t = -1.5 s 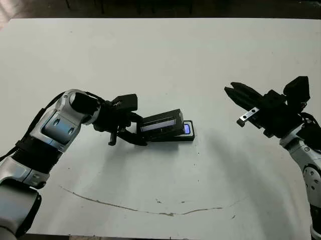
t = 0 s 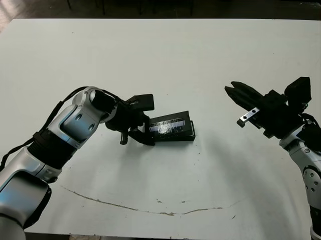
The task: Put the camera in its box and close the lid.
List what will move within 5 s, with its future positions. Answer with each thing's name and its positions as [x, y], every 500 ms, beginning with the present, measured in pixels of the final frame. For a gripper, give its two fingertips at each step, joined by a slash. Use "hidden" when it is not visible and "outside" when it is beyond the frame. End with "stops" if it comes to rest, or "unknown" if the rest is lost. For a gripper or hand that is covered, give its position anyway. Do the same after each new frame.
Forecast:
black box lid: [169, 126] [174, 125] [175, 127] [176, 130] [176, 131] [174, 130] stops
left gripper: [151, 121]/[155, 145] [155, 121]/[160, 143] [157, 121]/[161, 144] [159, 121]/[161, 145] [160, 121]/[161, 145] [158, 116]/[160, 145] [135, 113]/[138, 146] [111, 87]/[130, 110] [134, 83]/[148, 91] [169, 105]/[176, 107] [175, 125]/[181, 127]
right gripper: [224, 87]/[231, 82] [224, 89]/[230, 83] [224, 89]/[230, 85] [223, 90]/[230, 85] [223, 91]/[229, 86] [222, 92]/[229, 88] [222, 93]/[228, 89] [222, 92]/[228, 88] [222, 91]/[229, 87] [224, 91]/[231, 87] [225, 91]/[232, 87]

